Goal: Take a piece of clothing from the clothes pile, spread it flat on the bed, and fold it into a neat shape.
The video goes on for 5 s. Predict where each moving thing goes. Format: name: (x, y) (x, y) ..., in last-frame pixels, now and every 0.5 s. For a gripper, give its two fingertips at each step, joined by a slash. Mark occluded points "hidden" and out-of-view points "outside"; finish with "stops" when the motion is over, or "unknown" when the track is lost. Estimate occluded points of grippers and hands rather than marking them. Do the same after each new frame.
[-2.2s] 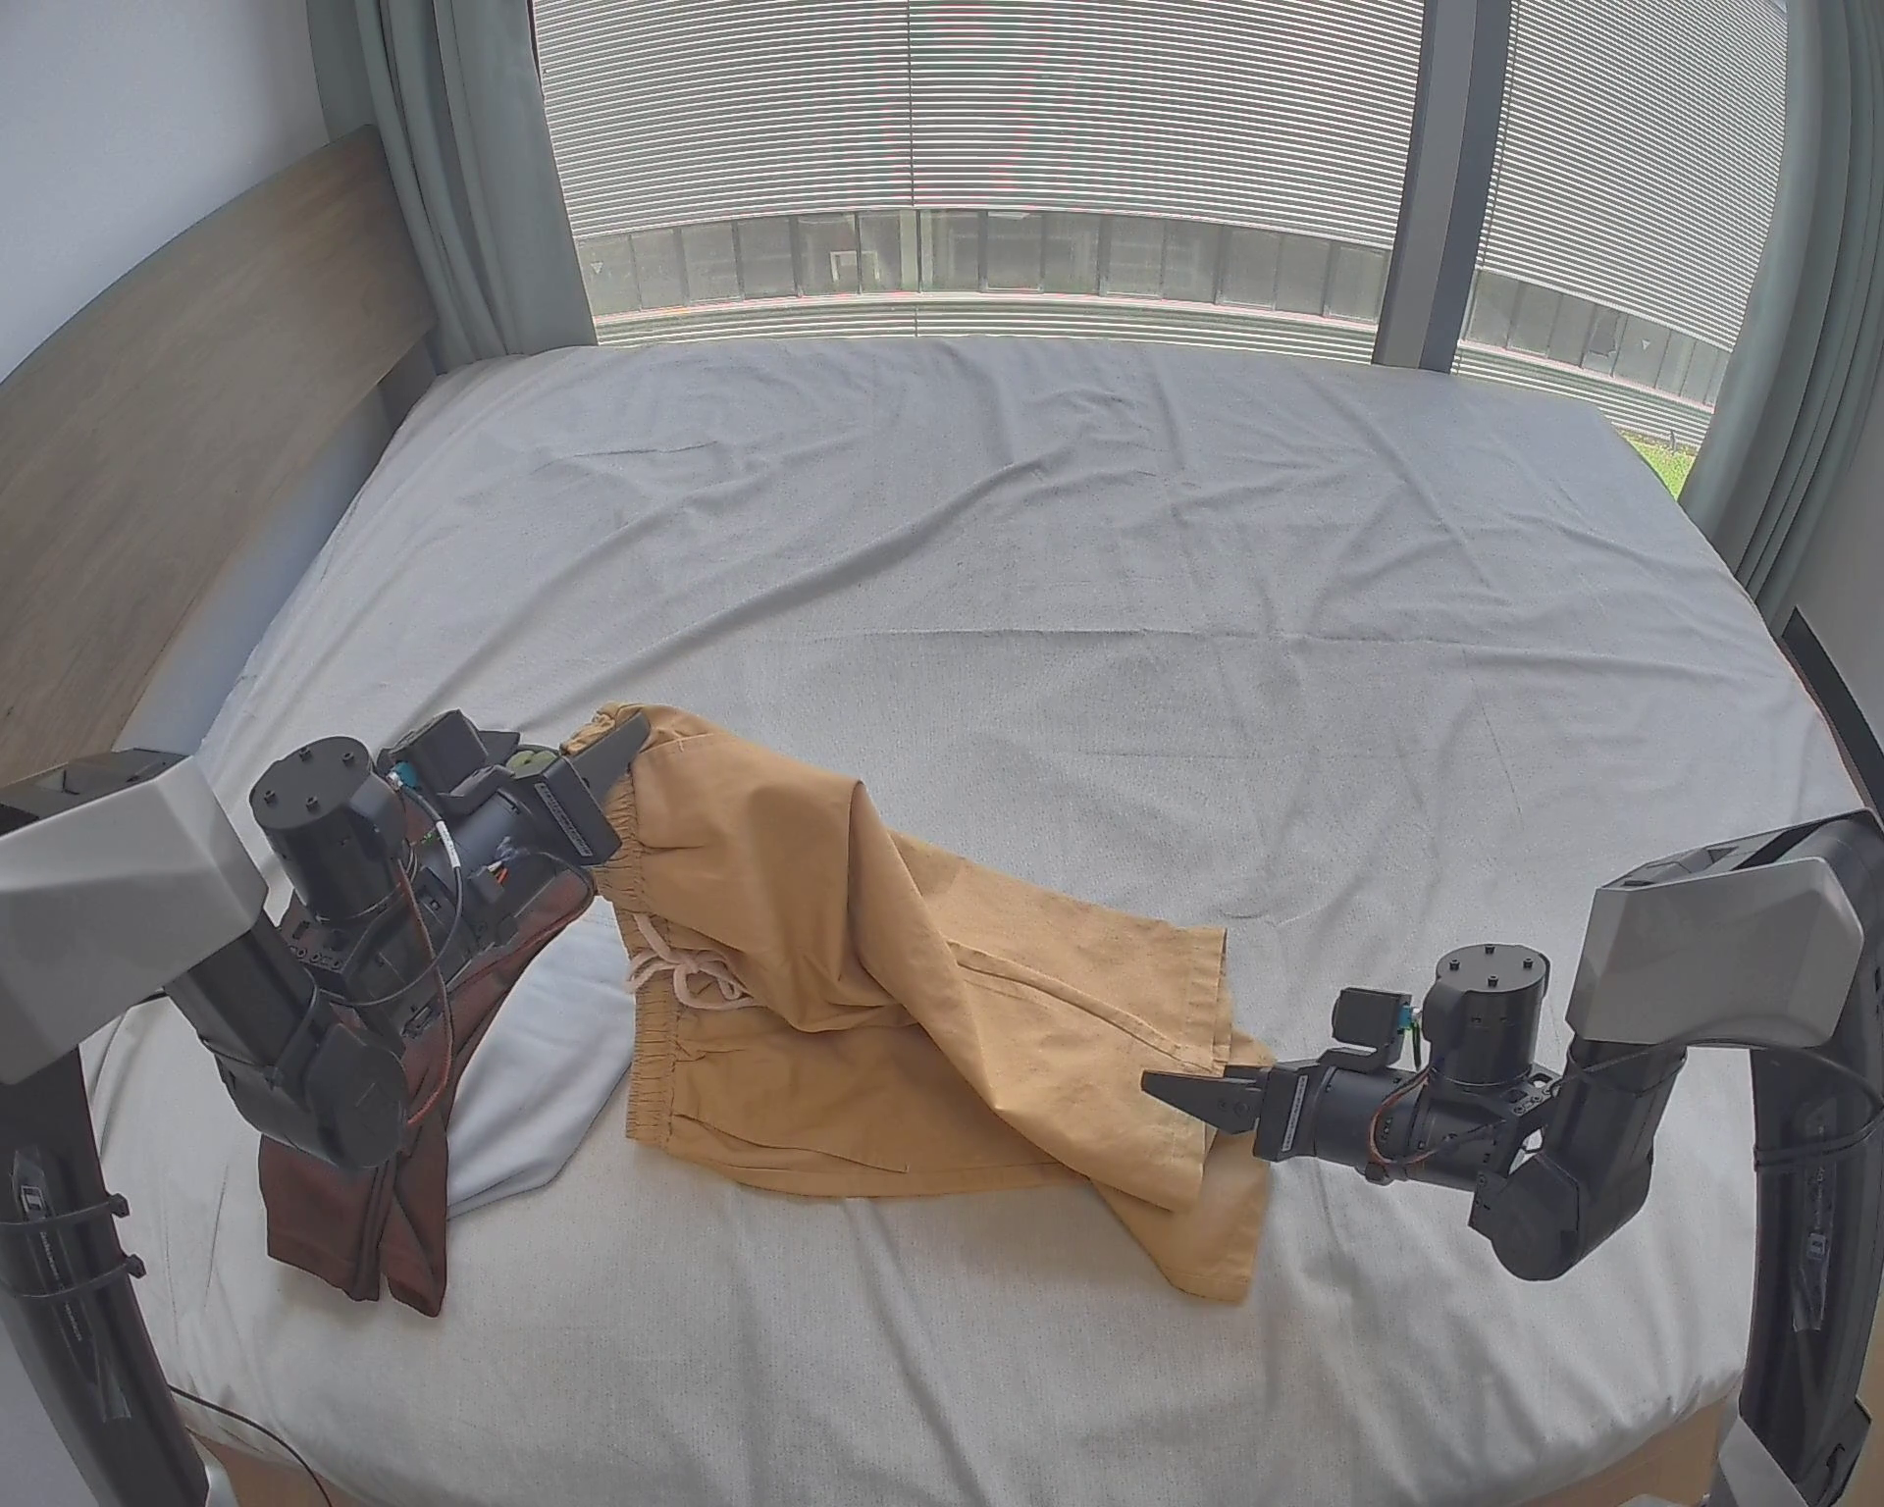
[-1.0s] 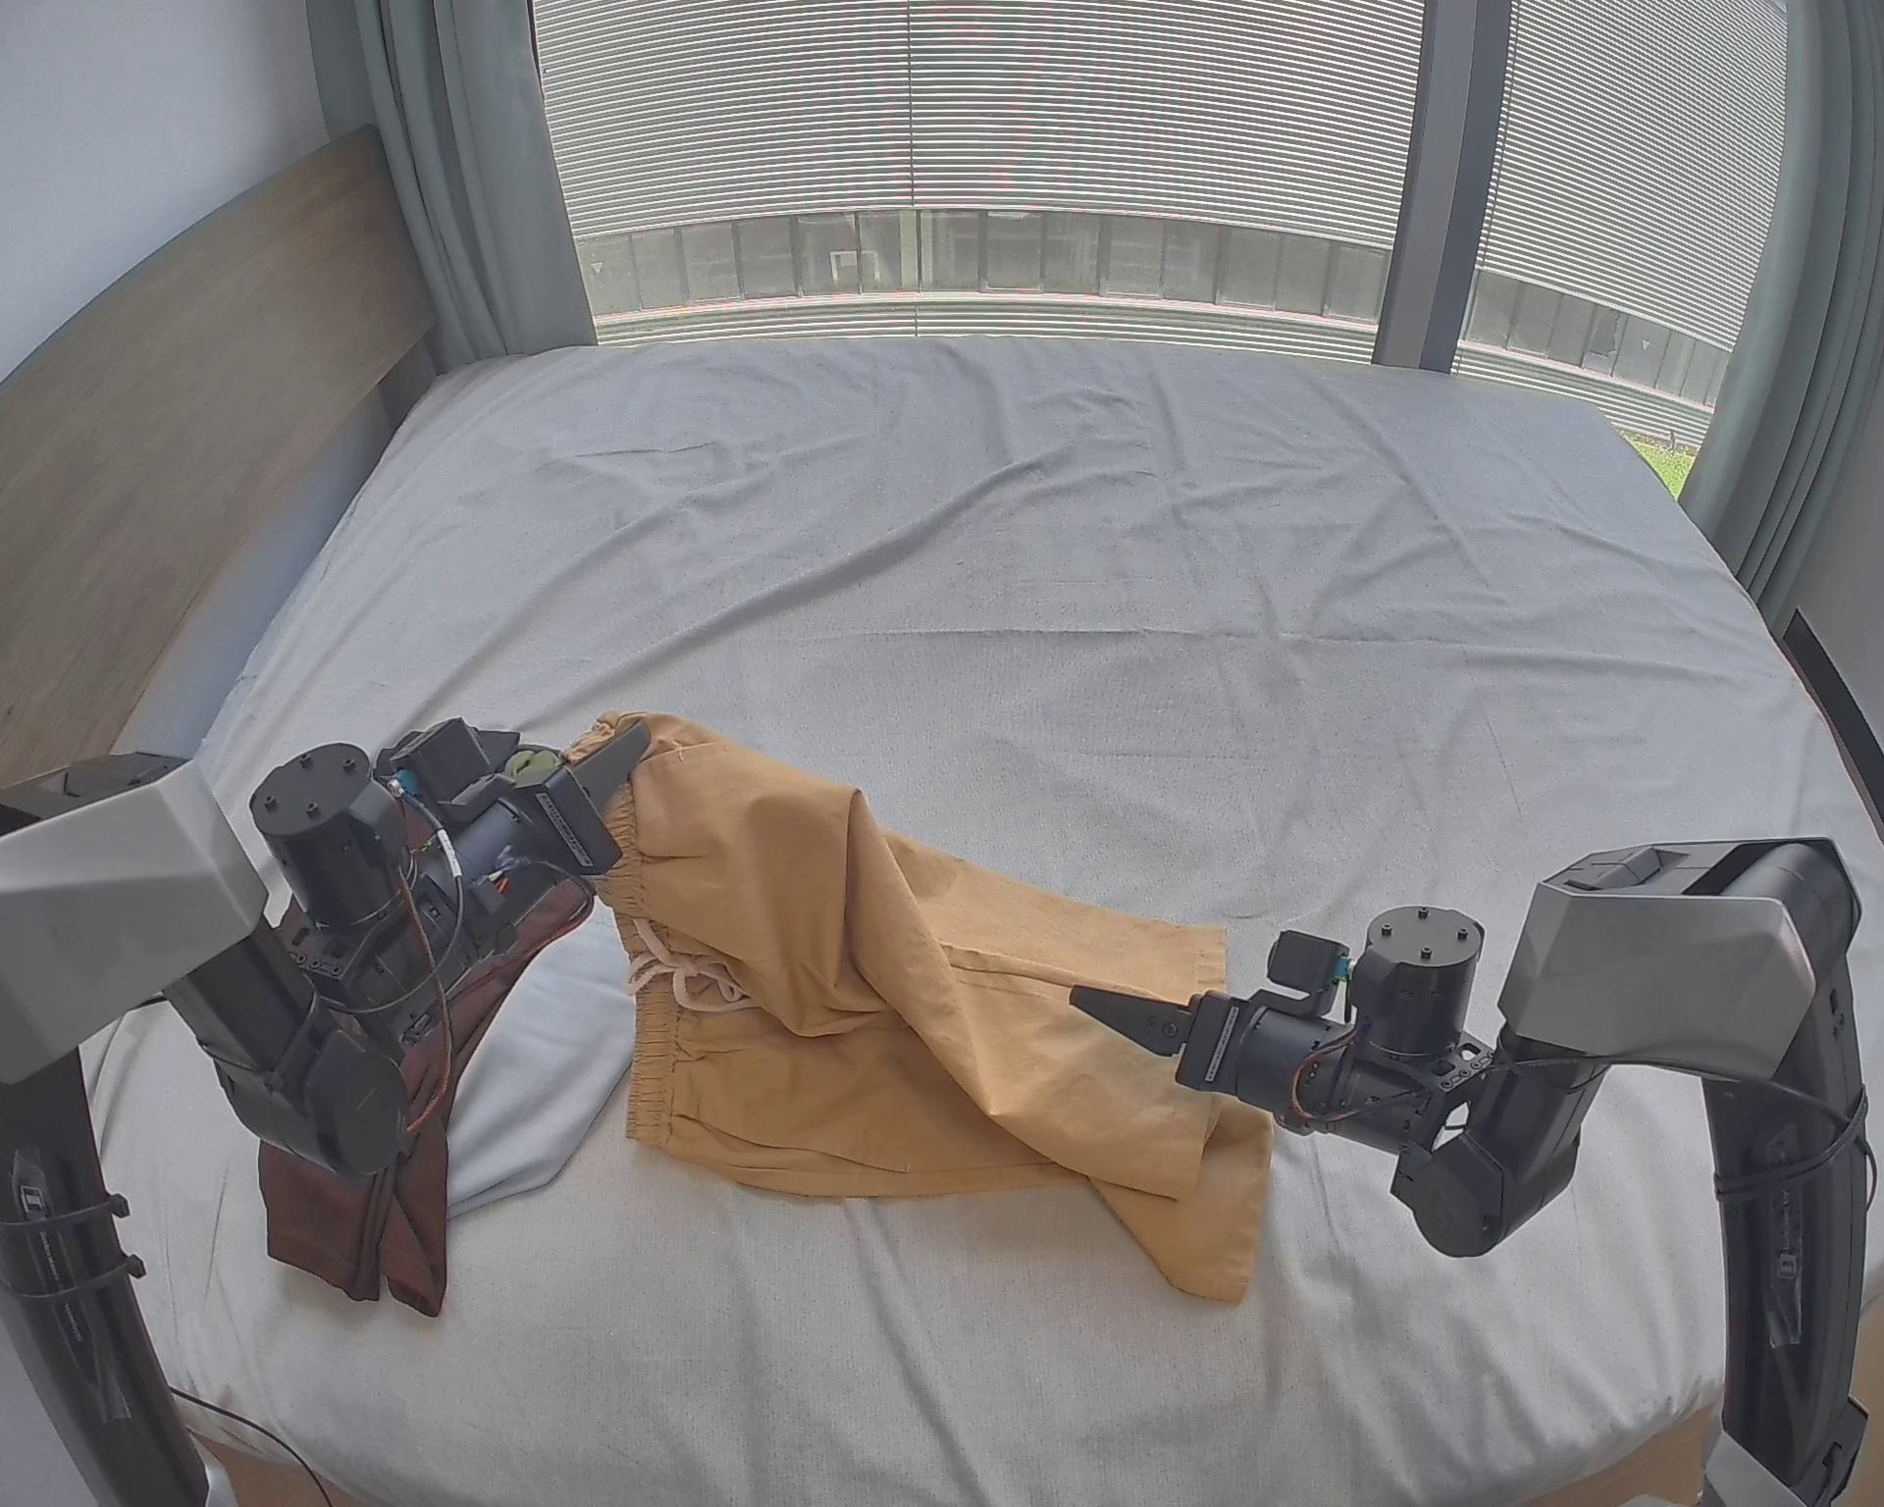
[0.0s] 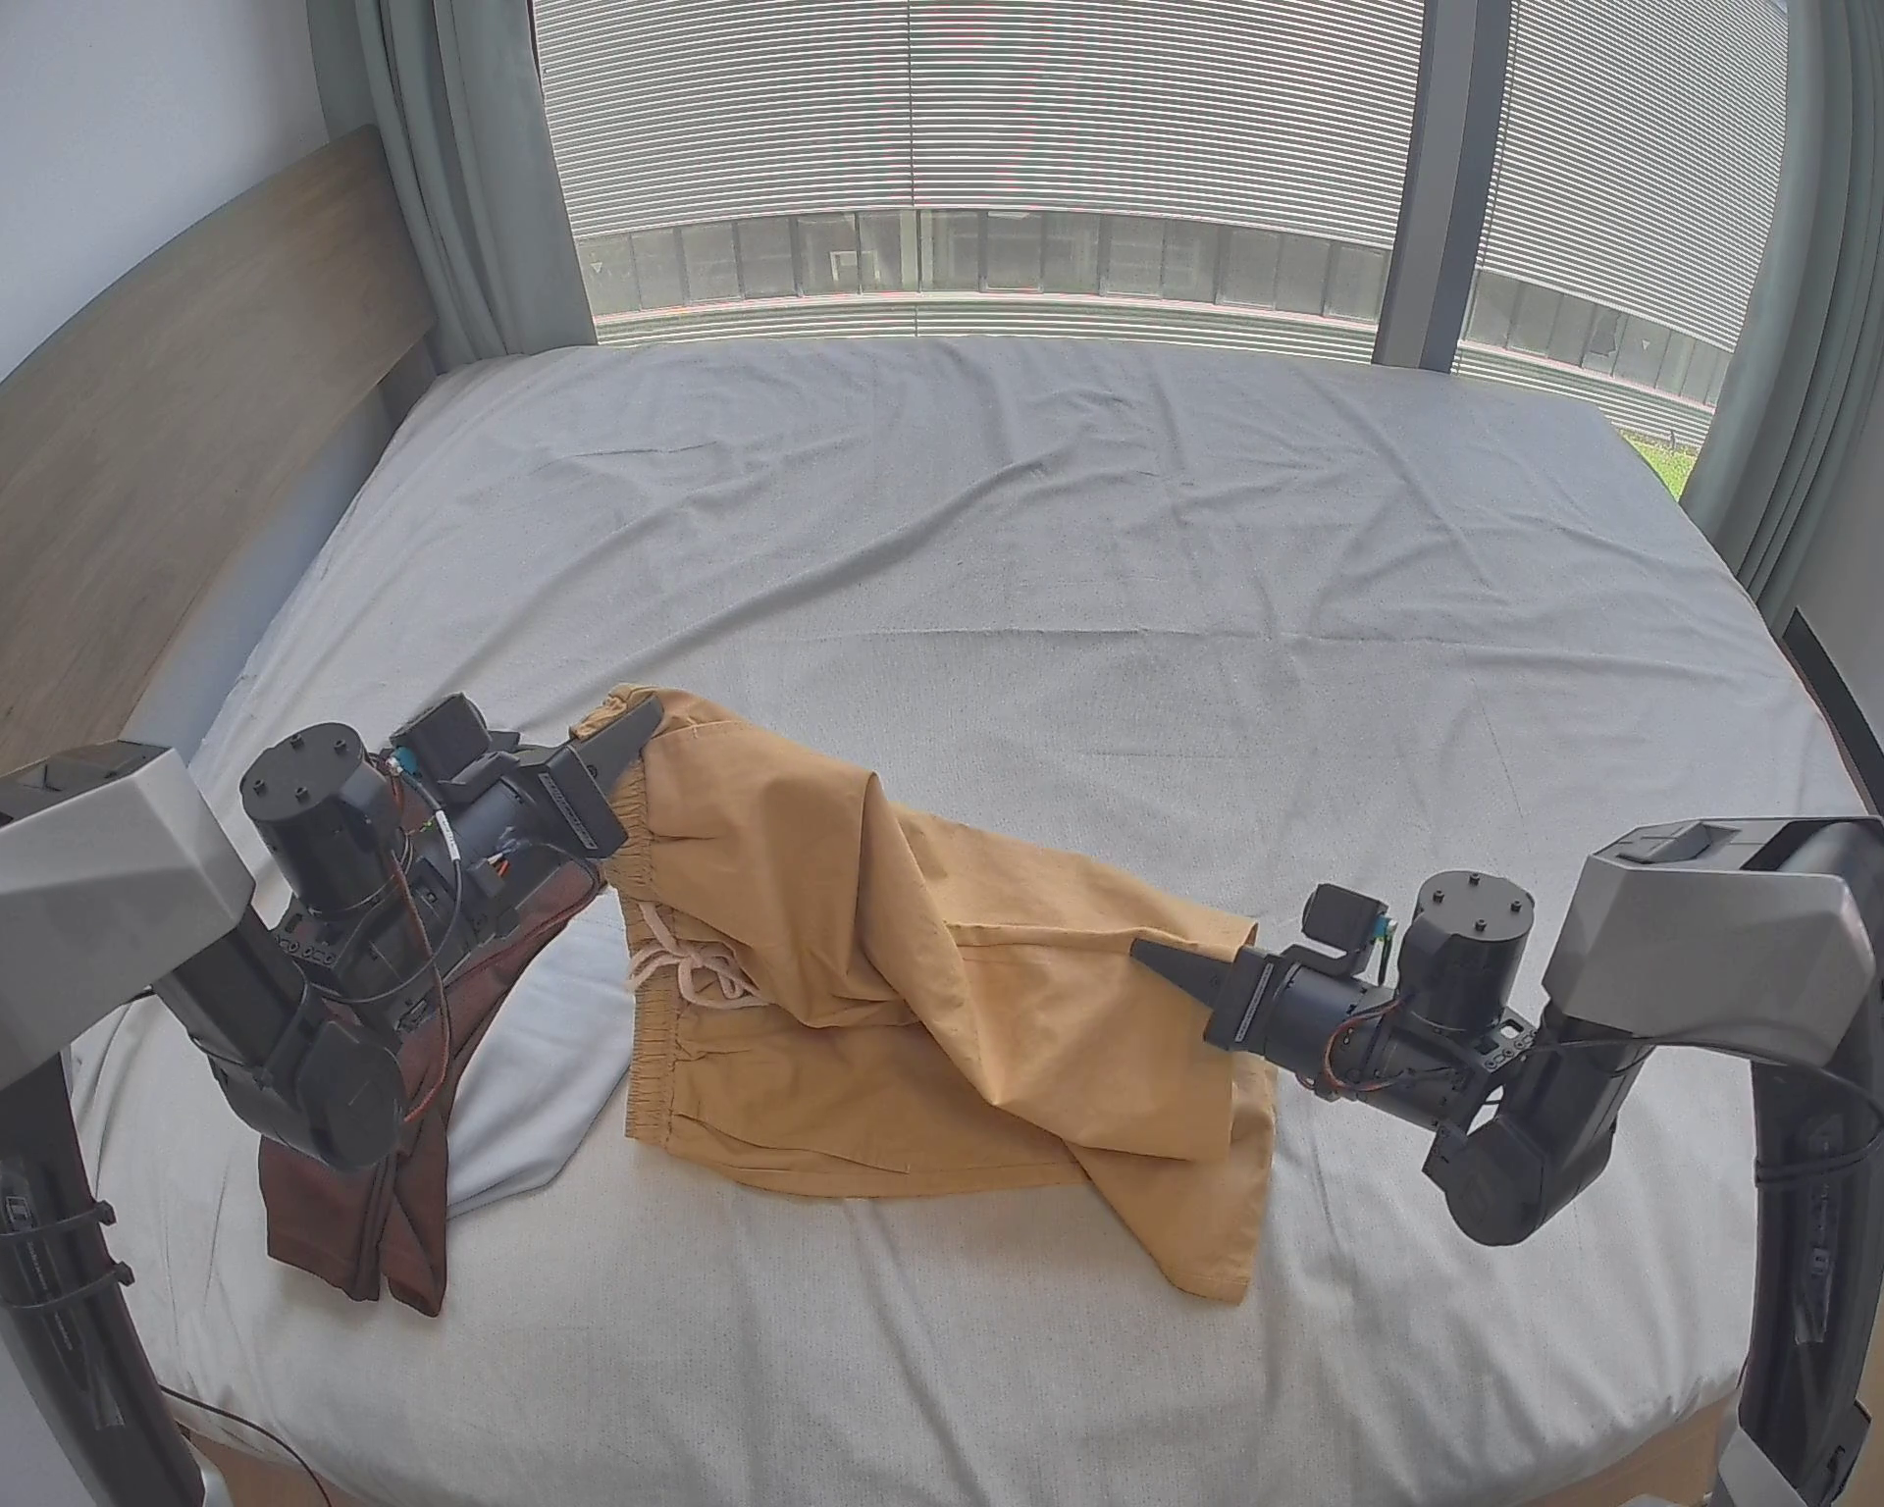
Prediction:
tan drawstring shorts: (910, 986) (941, 969) (961, 958) (964, 953) (972, 936) (974, 924) (979, 922) (971, 917) stops
robot's left gripper: (648, 706)/(654, 705) (637, 718)/(642, 717) (627, 727)/(633, 726) (605, 747)/(611, 747) (580, 763)/(585, 763) (569, 755)/(574, 755) (569, 748)/(574, 749) (570, 745)/(575, 745) (571, 695)/(576, 695) (597, 696)/(602, 696) (616, 673)/(621, 672)
robot's right gripper: (1138, 941)/(1142, 941) (1220, 805)/(1224, 807) (1265, 753)/(1268, 754) (1283, 714)/(1286, 716) (1324, 673)/(1326, 675) (1342, 661)/(1345, 663) (1356, 651)/(1359, 654) (1360, 652)/(1363, 654) (1333, 643)/(1336, 646) (1300, 630)/(1303, 633) (1279, 640)/(1282, 643)

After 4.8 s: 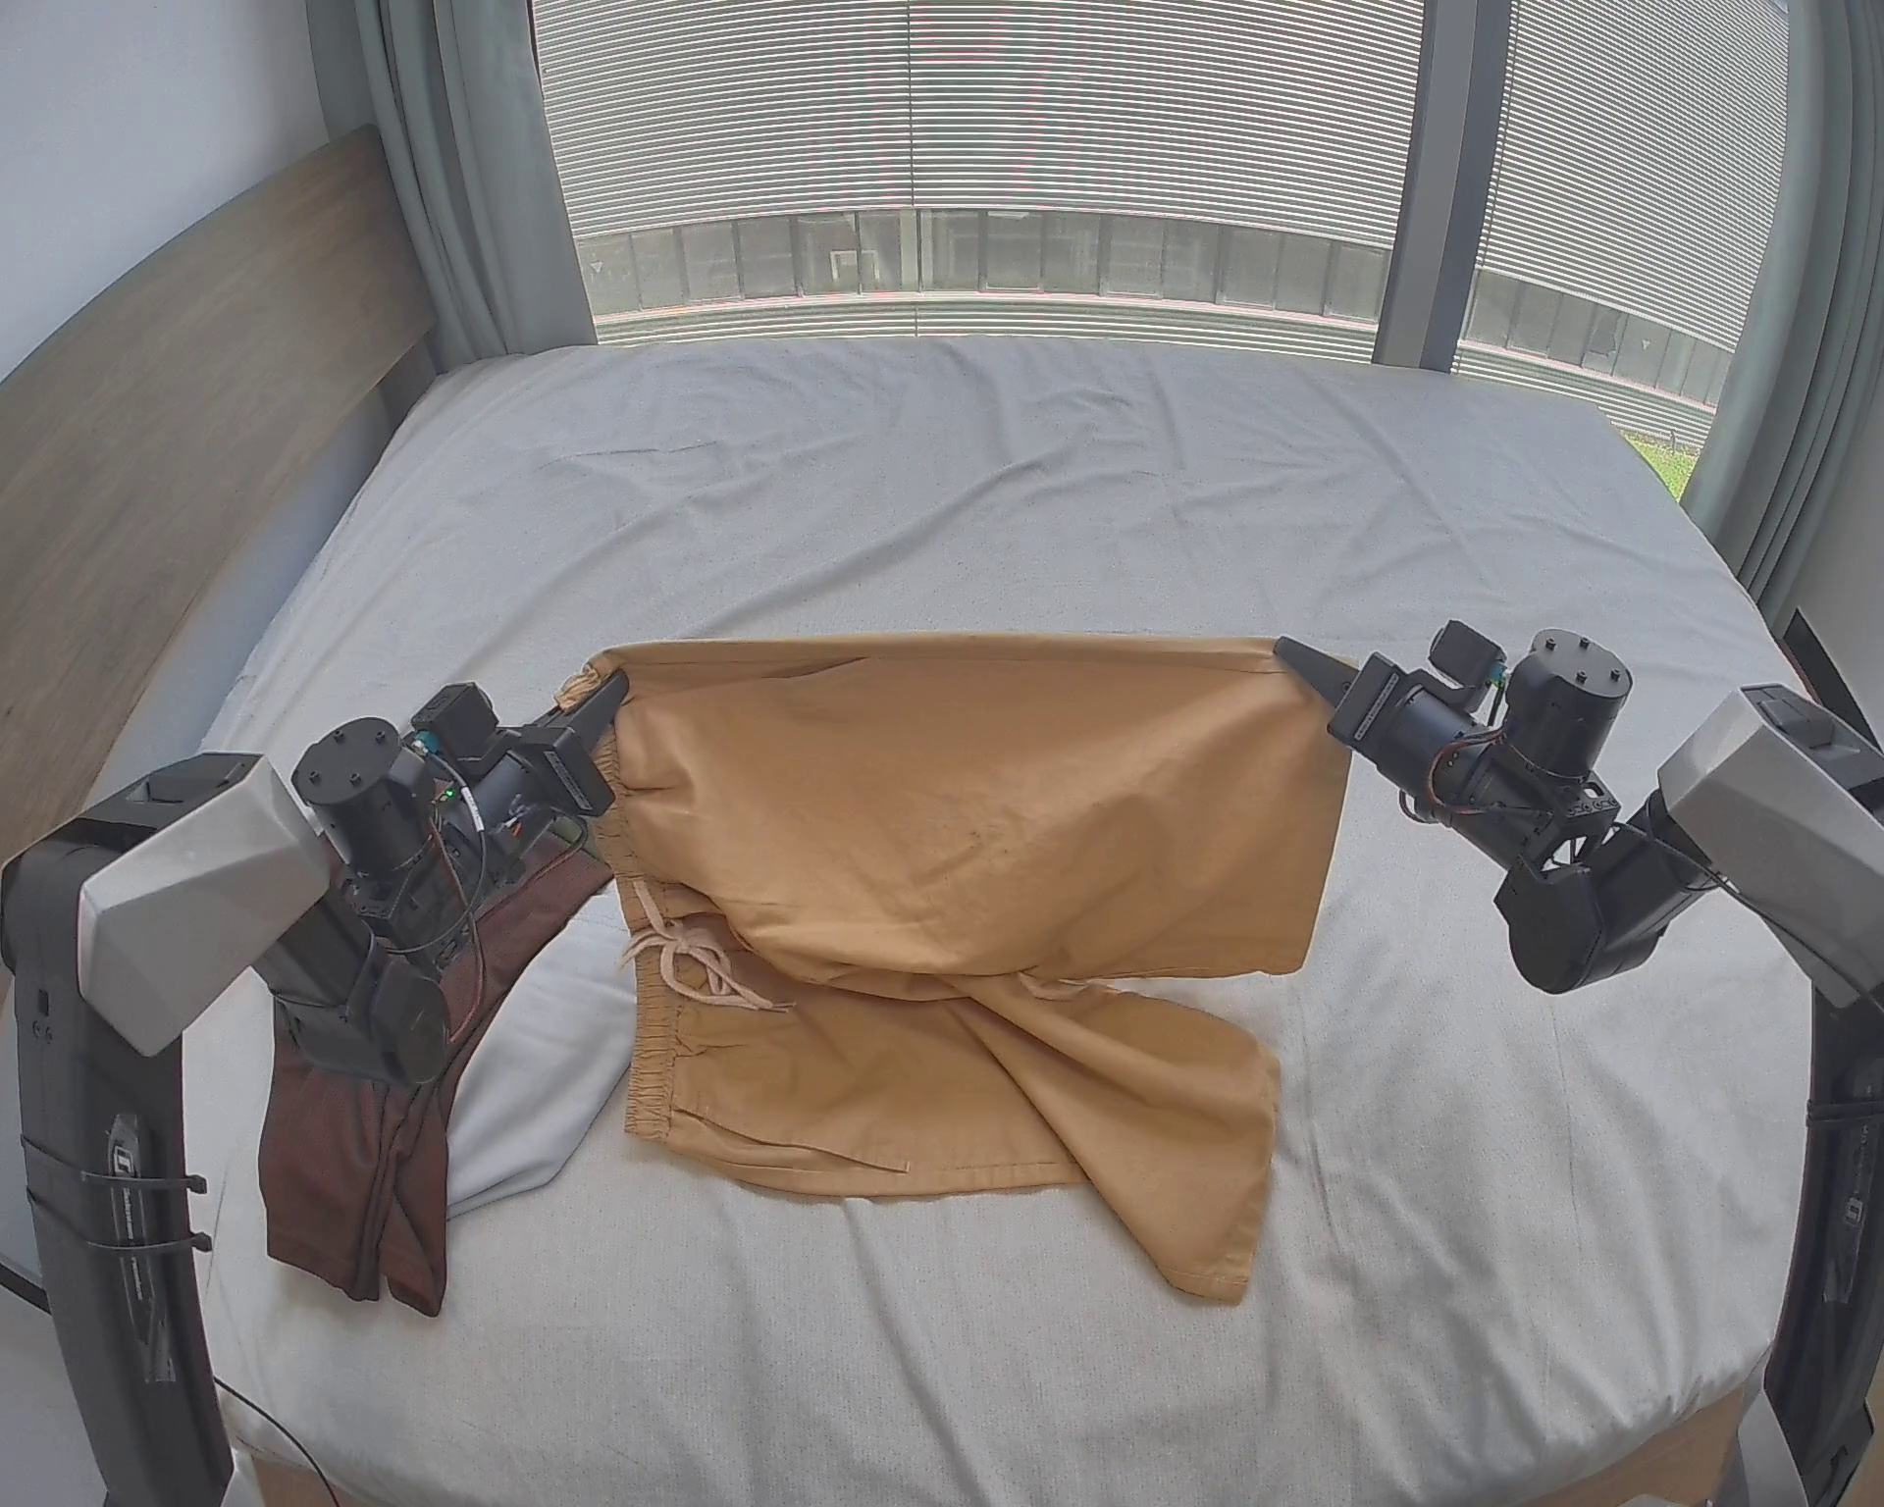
tan drawstring shorts: (963, 912) (957, 914) (947, 932) (937, 959) stops
robot's left gripper: (609, 677)/(614, 677) (622, 661)/(627, 660) (600, 682)/(671, 667) (602, 713)/(687, 685) (577, 790)/(665, 756) (558, 837)/(644, 814) (568, 869)/(654, 848) stops
robot's right gripper: (1287, 638)/(1290, 640) (1264, 636)/(1267, 638) (1232, 625)/(1272, 649) (1221, 700)/(1288, 727) (1232, 815)/(1305, 835) (1240, 964)/(1316, 987) (1225, 1013)/(1300, 1048) (1178, 1022)/(1251, 1066) (1150, 967)/(1213, 1007) (1170, 934)/(1226, 978) (1197, 980)/(1257, 1035)

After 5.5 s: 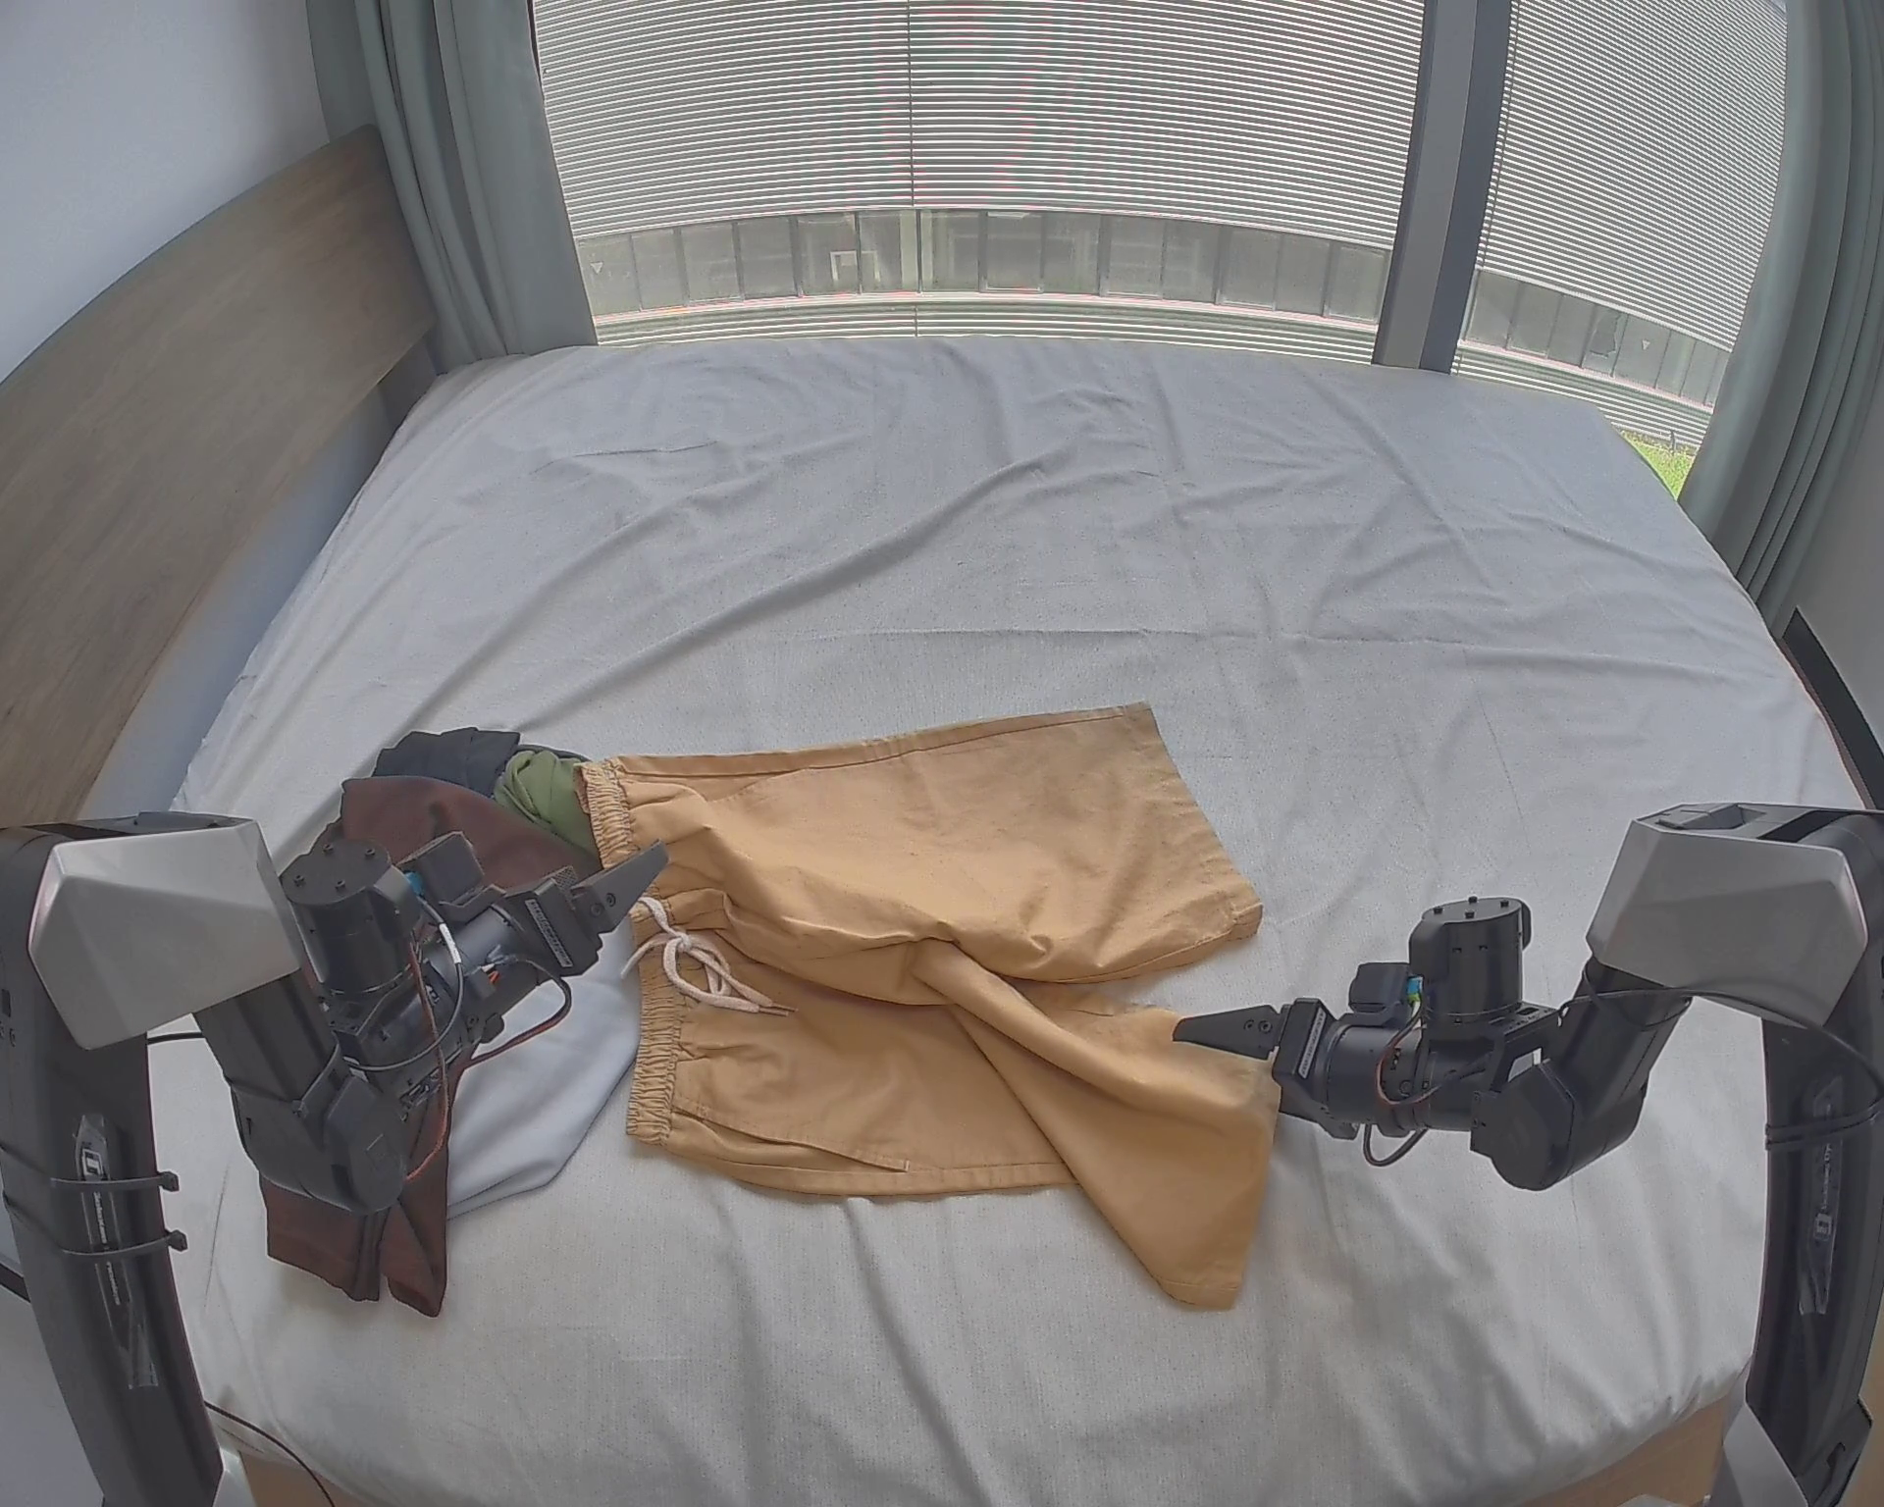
robot's left gripper: (572, 871)/(659, 850) (574, 874)/(660, 853) (574, 877)/(662, 858) (575, 878)/(663, 859) (577, 881)/(665, 862) (577, 902)/(666, 885) (578, 947)/(667, 937) (575, 1021)/(664, 1014) (589, 1078)/(679, 1072) (613, 1112)/(704, 1107) (629, 1121)/(720, 1117)
robot's right gripper: (1183, 1021)/(1248, 1078) (1152, 991)/(1216, 1053) (1191, 919)/(1245, 990) (1217, 939)/(1237, 965) (1254, 942)/(1257, 945) (1279, 903)/(1281, 907) (1259, 864)/(1307, 917) (1228, 839)/(1289, 889) (1145, 927)/(1222, 946) stops

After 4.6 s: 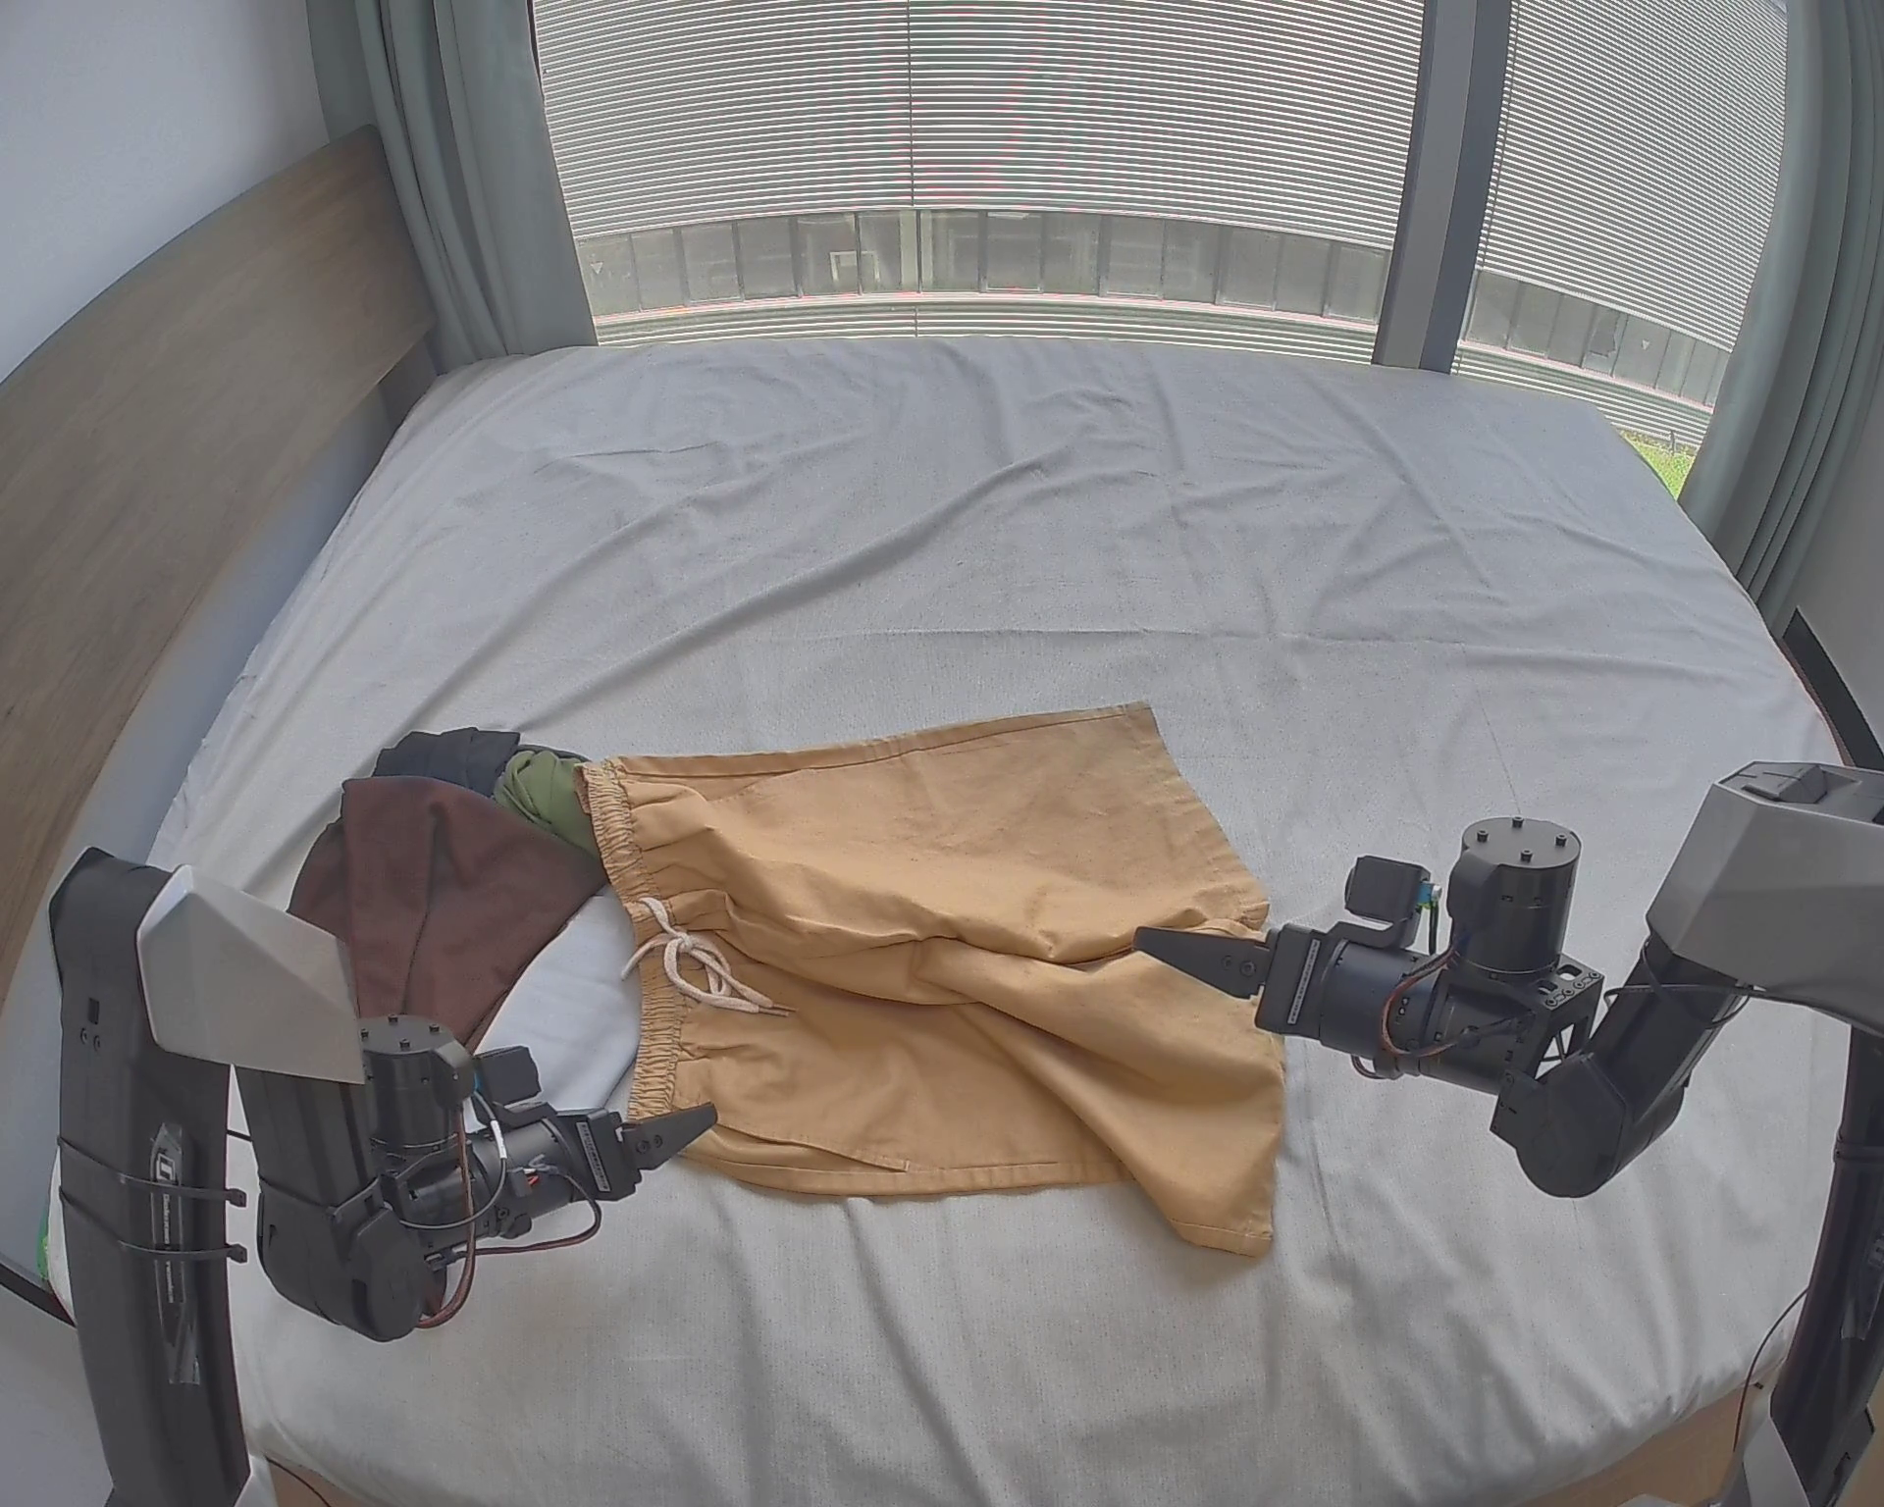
robot's left gripper: (619, 1113)/(710, 1109) (633, 1119)/(723, 1116) (650, 1118)/(707, 1116) (667, 1115)/(674, 1115) stops
robot's right gripper: (1143, 928)/(1220, 945) (1143, 920)/(1219, 937) (1144, 921)/(1220, 937) (1160, 1012)/(1245, 1011) (1224, 1151)/(1314, 1130) (1202, 1222)/(1292, 1197) (1164, 1250)/(1256, 1227) (1158, 1230)/(1251, 1214) (1175, 1187)/(1267, 1178) (1197, 1172)/(1261, 1171) (1252, 1151)/(1260, 1151)

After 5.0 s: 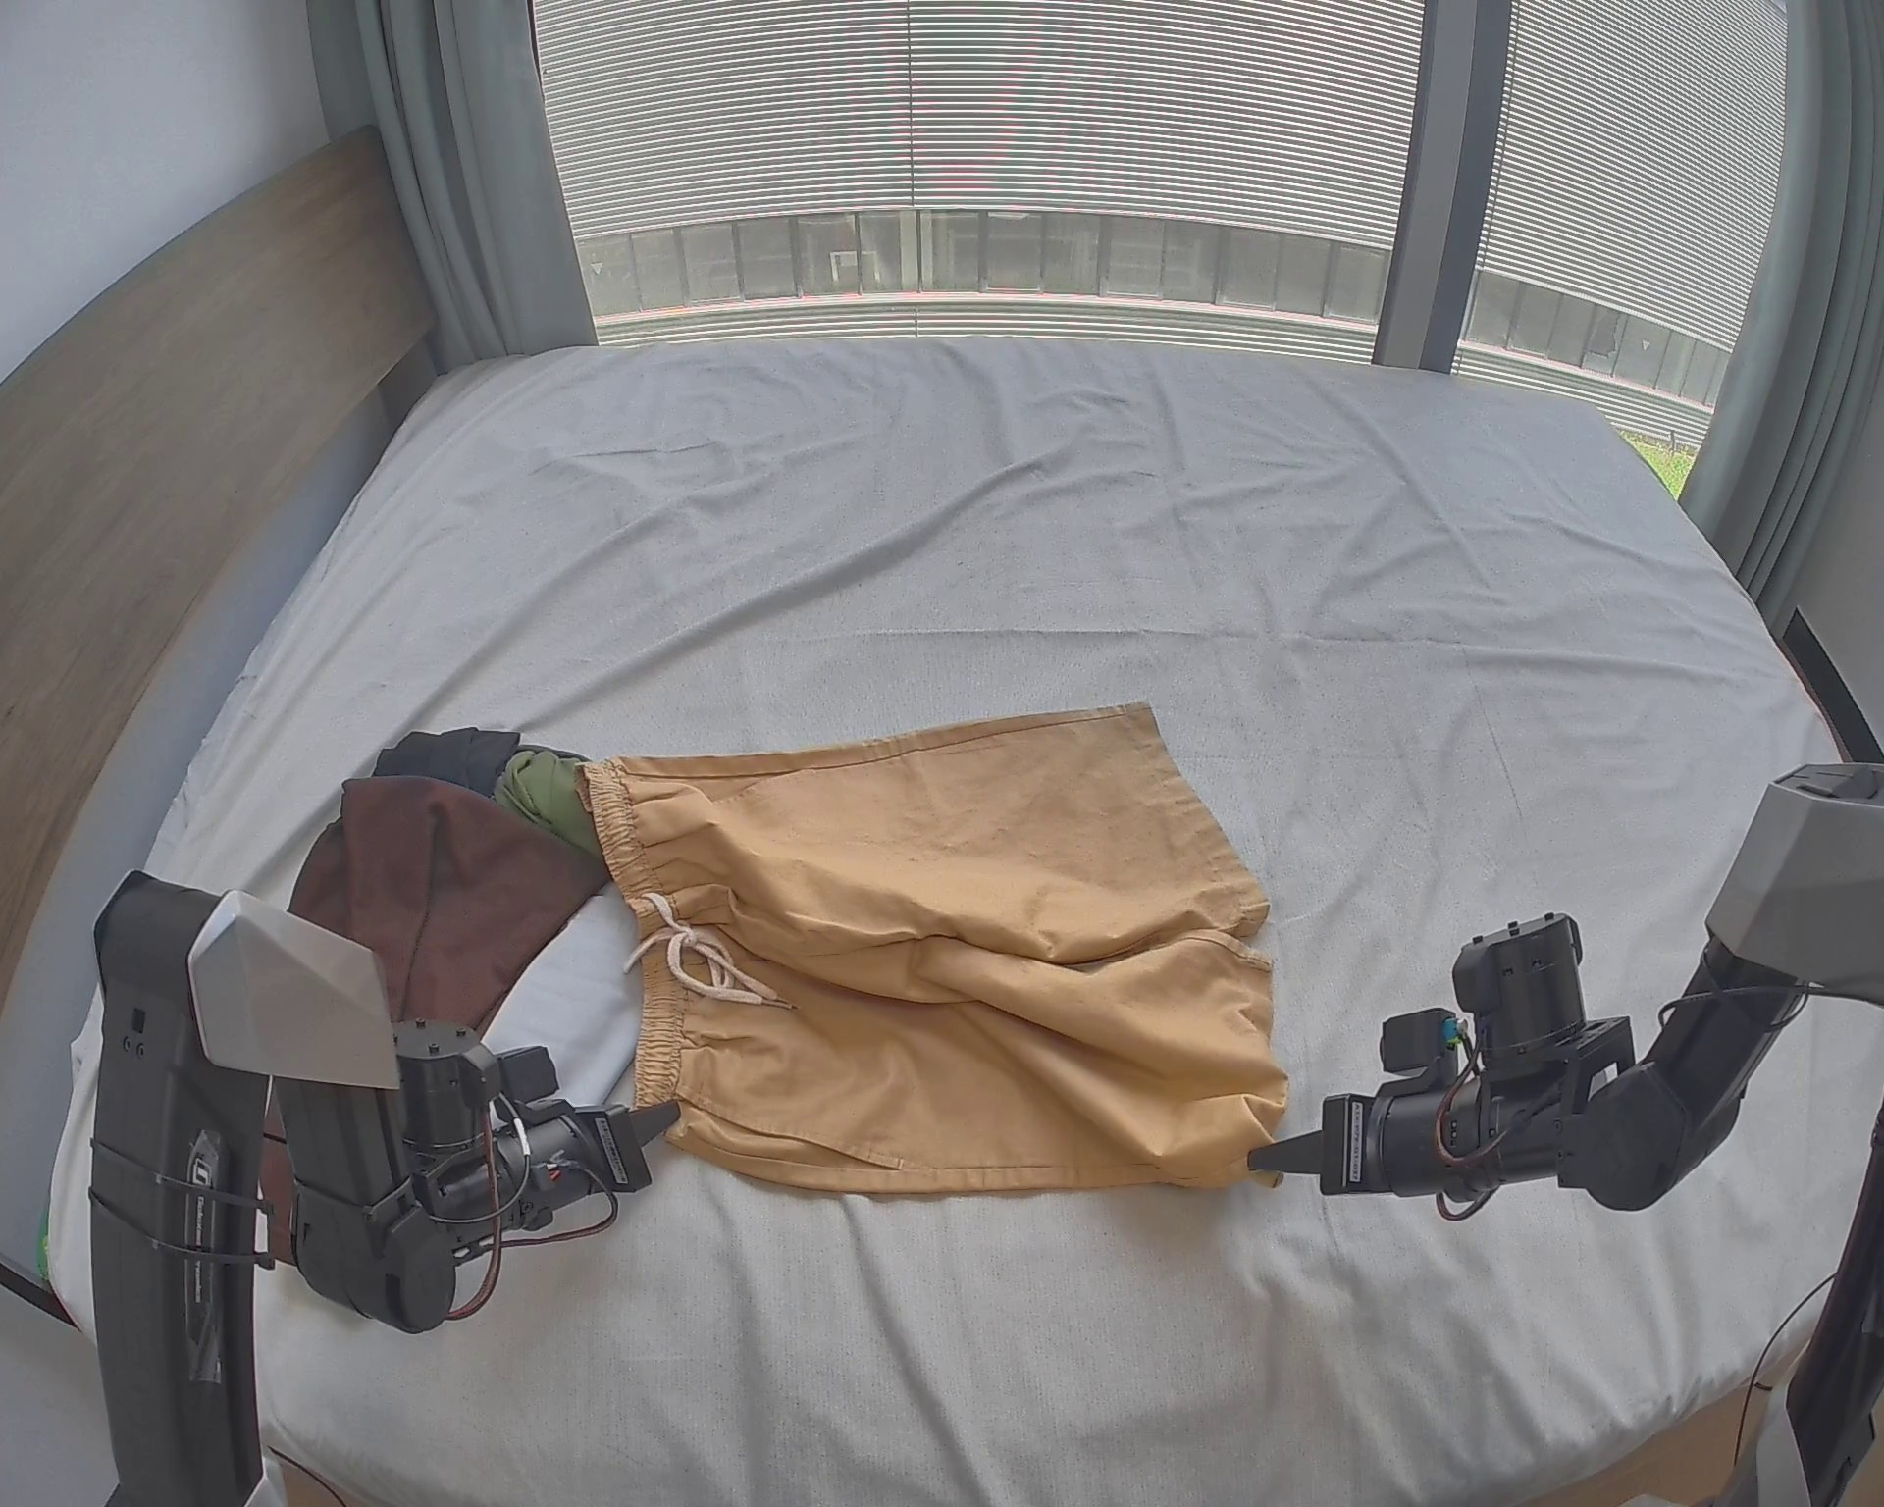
tan drawstring shorts: (948, 960) (953, 978) (959, 997) (956, 1007) (951, 1015) (946, 1023) (943, 984) (944, 946) (947, 927) (953, 906) (957, 892)
robot's left gripper: (666, 1104)/(673, 1104) (638, 1054)/(645, 1053) (621, 1098)/(629, 1097) (620, 1174)/(628, 1173) (605, 1242)/(613, 1242) (606, 1247)/(615, 1248) (603, 1114)/(611, 1113) (597, 1051)/(604, 1050) (591, 1019)/(598, 1018) (579, 972)/(586, 970) (568, 931)/(575, 927)
robot's right gripper: (1252, 1151)/(1260, 1151) (1284, 1183)/(1292, 1182) (1310, 1232)/(1318, 1230) (1316, 1262)/(1323, 1259) (1327, 1281)/(1334, 1278) (1324, 1245)/(1331, 1242) (1319, 1111)/(1326, 1109) (1327, 1011)/(1334, 1010) (1326, 927)/(1333, 926) (1323, 808)/(1330, 809) (1305, 735)/(1313, 736)

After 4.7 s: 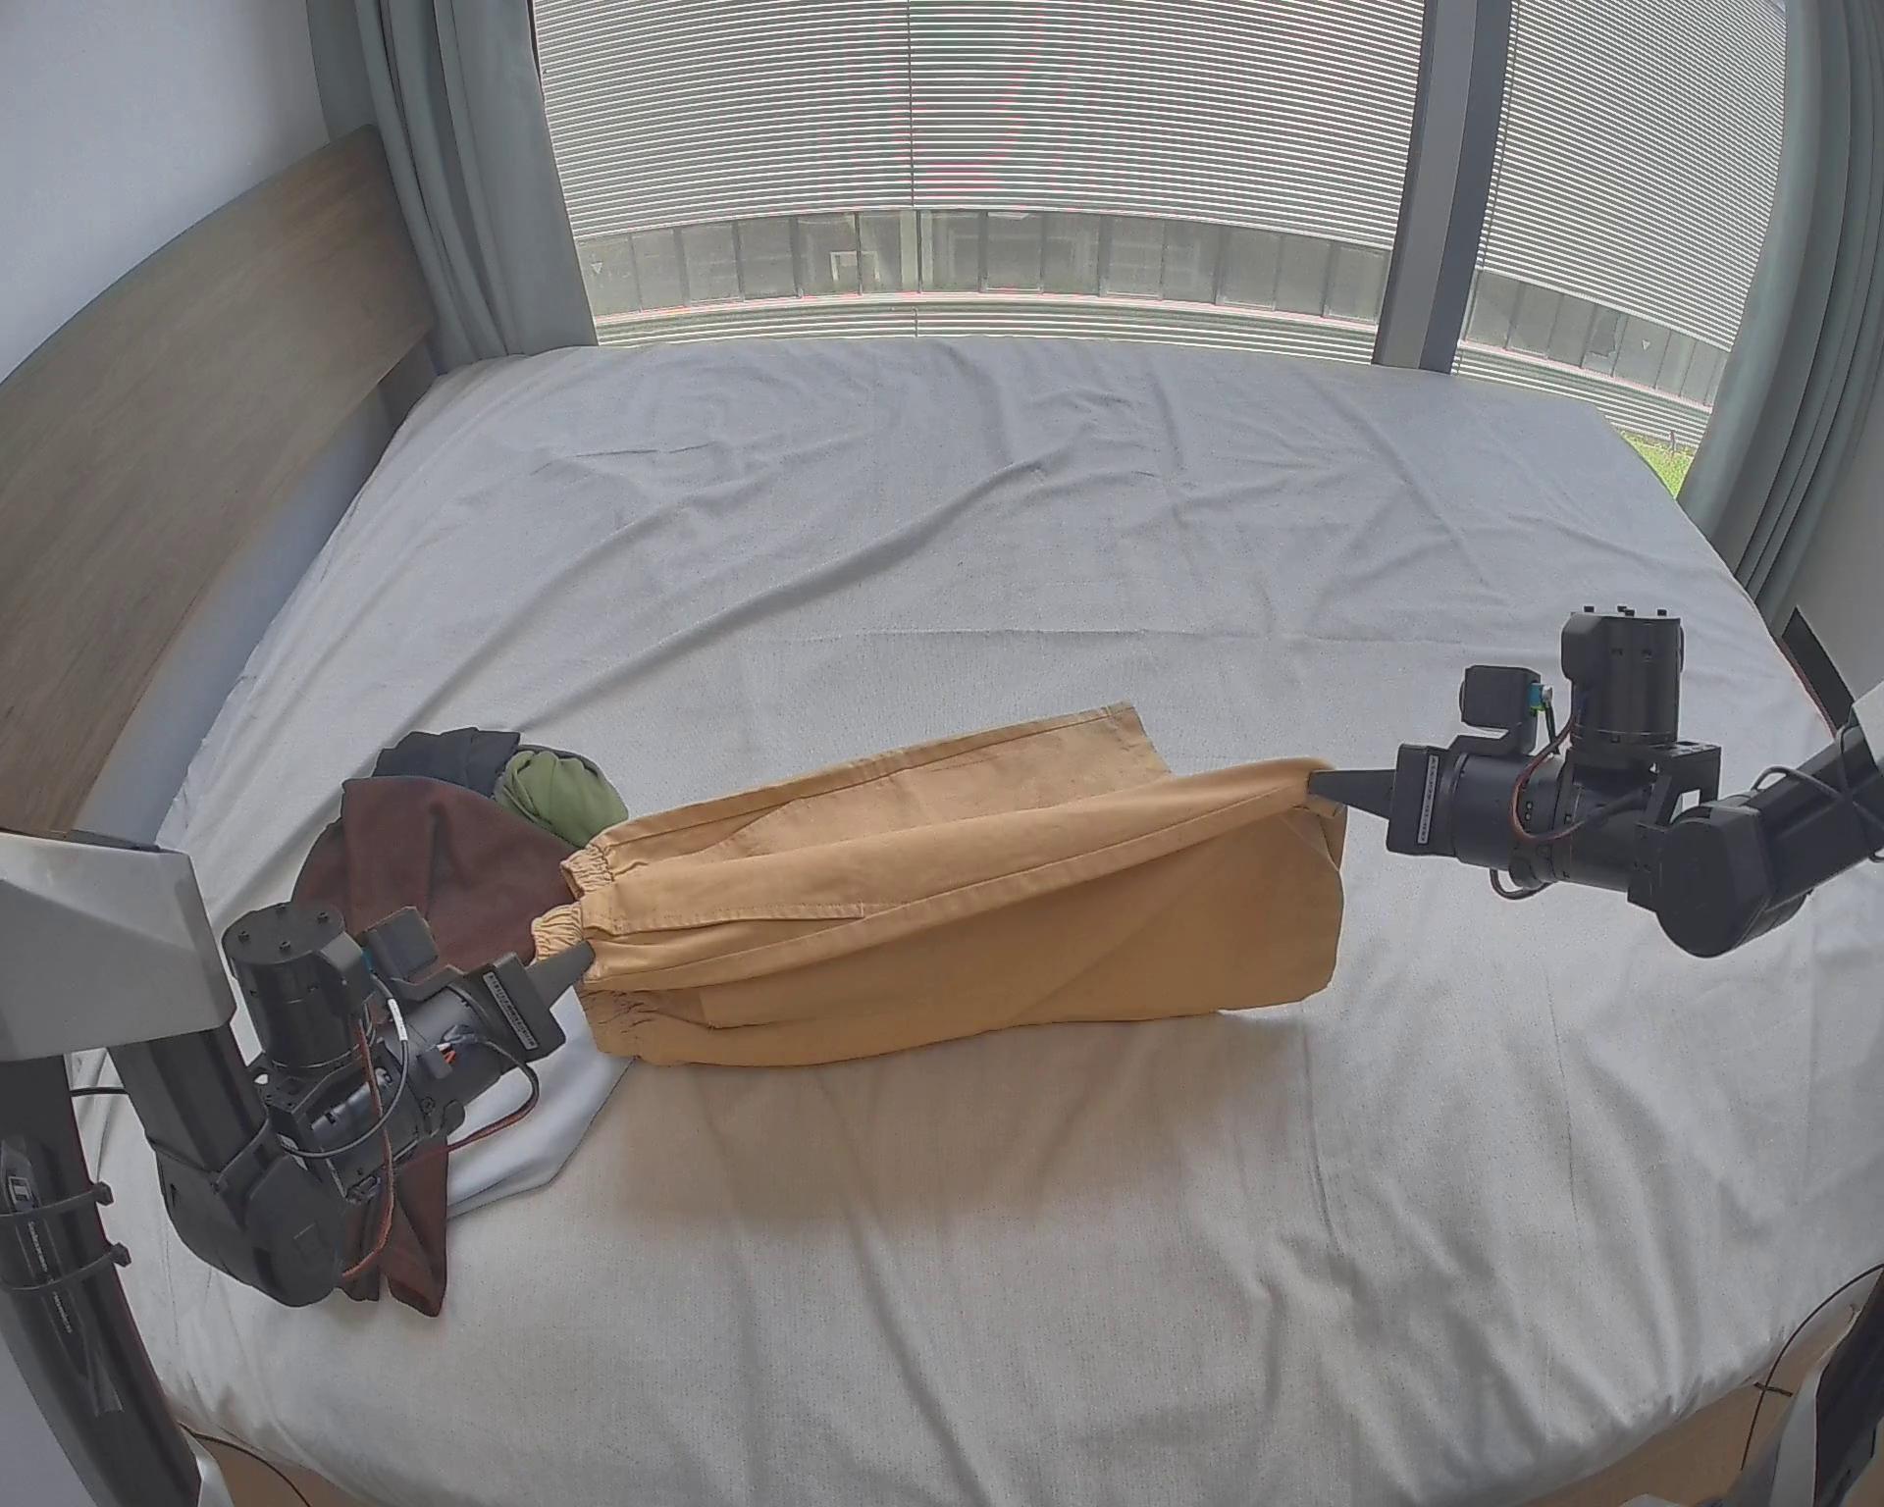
tan drawstring shorts: (957, 898) (957, 888) (949, 878) (945, 872) (936, 862) (938, 879) stops
robot's left gripper: (574, 952)/(581, 949) (566, 921)/(573, 917) (562, 900)/(569, 896) (577, 885)/(584, 881) (559, 860)/(566, 855) (544, 863)/(557, 854) (503, 860)/(580, 800) (500, 859)/(577, 800) (516, 874)/(597, 828) (536, 910)/(625, 877) (538, 927)/(631, 901)
robot's right gripper: (1322, 774)/(1329, 775) (1294, 715)/(1300, 716) (1252, 661)/(1259, 662) (1231, 672)/(1238, 674) (1211, 662)/(1218, 663) (1193, 657)/(1201, 659) (1167, 593)/(1253, 617) (1179, 670)/(1265, 696) (1190, 811)/(1273, 827) (1180, 873)/(1262, 886) (1172, 911)/(1254, 923)

